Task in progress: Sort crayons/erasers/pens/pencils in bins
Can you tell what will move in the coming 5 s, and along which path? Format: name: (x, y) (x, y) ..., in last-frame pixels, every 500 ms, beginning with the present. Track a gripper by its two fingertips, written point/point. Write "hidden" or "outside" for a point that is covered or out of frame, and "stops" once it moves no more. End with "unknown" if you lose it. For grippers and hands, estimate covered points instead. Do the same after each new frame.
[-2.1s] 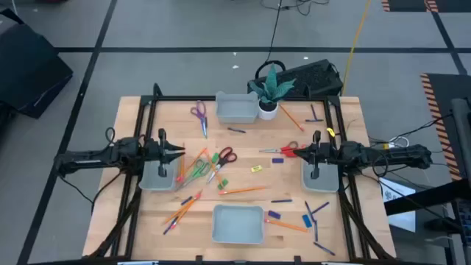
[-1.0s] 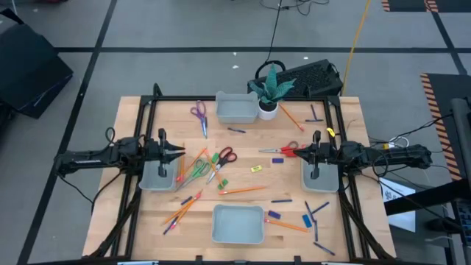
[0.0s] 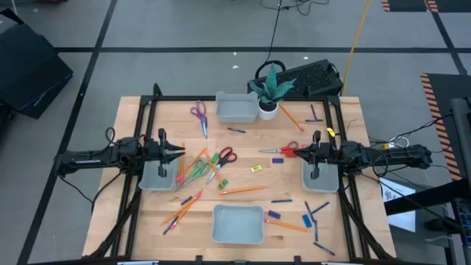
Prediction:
dark blue crayon: (281, 201) (281, 201) (281, 201) (281, 201) (281, 201) (281, 201) hidden (300, 192) (337, 180) hidden hidden
robot's right gripper: (293, 153)/(293, 153) (293, 153)/(293, 153) (293, 150)/(293, 150) (287, 153)/(287, 153) (273, 191)/(273, 190) (281, 207)/(280, 201) (280, 201)/(279, 201) (285, 188)/(285, 187) (319, 160)/(319, 160) (319, 167)/(320, 166) (316, 166)/(319, 162)

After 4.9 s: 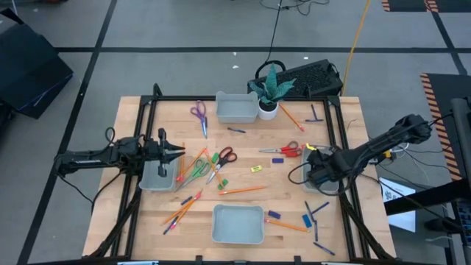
robot's right gripper: (318, 165)/(319, 162) (305, 172)/(307, 166) (294, 215)/(292, 209) (310, 210)/(312, 204) (309, 210)/(313, 206) (300, 214)/(303, 208) (302, 211)/(302, 209) (298, 211)/(299, 210) (310, 160)/(310, 159) (315, 166)/(315, 166) (310, 174)/(312, 169)

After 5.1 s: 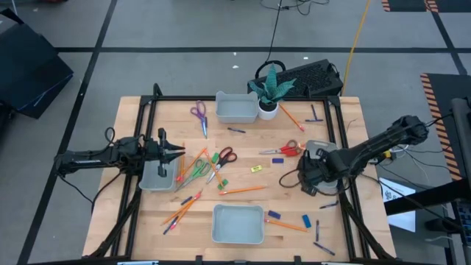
indigo crayon: (329, 205) hidden hidden hidden hidden hidden hidden hidden hidden (312, 173) (312, 173)
robot's right gripper: (306, 176)/(308, 172) (299, 216)/(298, 211) (326, 208)/(325, 203) (325, 210)/(323, 206) (324, 208)/(324, 207) (305, 217)/(304, 216) (303, 159)/(304, 158) (311, 165)/(313, 163) (294, 194)/(294, 188) (314, 236)/(310, 231) (319, 236)/(315, 233)

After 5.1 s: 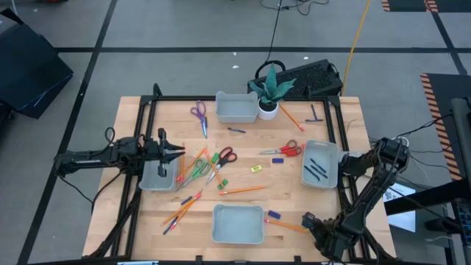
robot's right gripper: (319, 235)/(315, 233) (317, 234)/(316, 233) (312, 209)/(311, 208) (316, 154)/(316, 153) (315, 159)/(317, 155) (302, 177)/(302, 172) (312, 223)/(312, 221) (317, 246)/(320, 240) (320, 248)/(322, 243) (322, 238)/(322, 238) (311, 195)/(312, 194)

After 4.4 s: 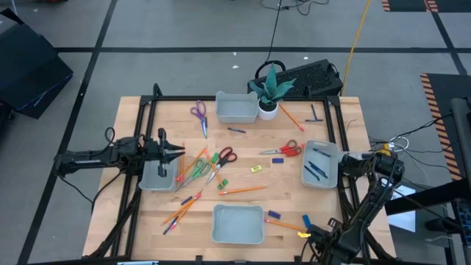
red eraser: (296, 151) (296, 151) (296, 151) (296, 151) hidden hidden hidden hidden hidden (251, 191) (238, 213)
robot's right gripper: (322, 239)/(322, 238) (314, 208)/(314, 207) (315, 155)/(315, 154) (315, 159)/(317, 158) (294, 154)/(296, 150) (279, 155)/(279, 149) (287, 156)/(287, 151) (286, 153)/(286, 150) (273, 152)/(273, 150) (250, 185)/(249, 182) (229, 219)/(229, 215)

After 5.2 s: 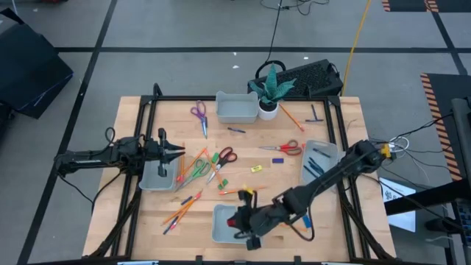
red eraser: (233, 222) (237, 231) (244, 230) (241, 233) stops
dark blue eraser: hidden hidden hidden (274, 215) (274, 215) (274, 214) (271, 215) (257, 220) (245, 223) (246, 218) (246, 217)
robot's right gripper: (230, 226)/(229, 222) (234, 234)/(233, 230) (245, 235)/(243, 227) (272, 233)/(272, 223) (272, 222)/(273, 213) (274, 219)/(275, 211) (276, 213)/(276, 210) (272, 207)/(272, 203) (242, 230)/(241, 226) (246, 231)/(244, 222) (289, 225)/(292, 216)

